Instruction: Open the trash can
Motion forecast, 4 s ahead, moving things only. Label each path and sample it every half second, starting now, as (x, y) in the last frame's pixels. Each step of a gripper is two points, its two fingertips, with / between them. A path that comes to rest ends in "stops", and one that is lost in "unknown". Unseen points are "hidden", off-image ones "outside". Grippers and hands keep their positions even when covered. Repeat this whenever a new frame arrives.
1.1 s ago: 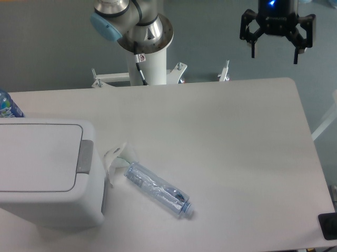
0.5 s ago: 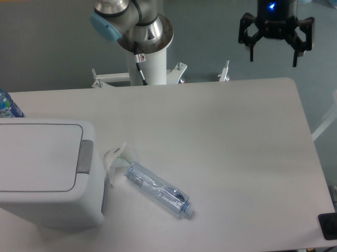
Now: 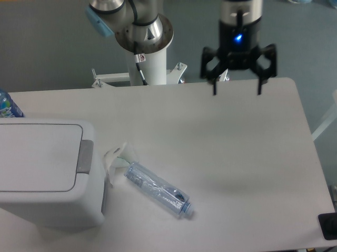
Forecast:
gripper: (246, 114)/(206, 114) (193, 142)/(154, 145) (151, 159)/(111, 162) (128, 169)/(87, 170) (126, 172)/(86, 173) (126, 172)/(85, 173) (125, 173)/(85, 174) (126, 174)/(86, 175) (136, 176)/(90, 174)

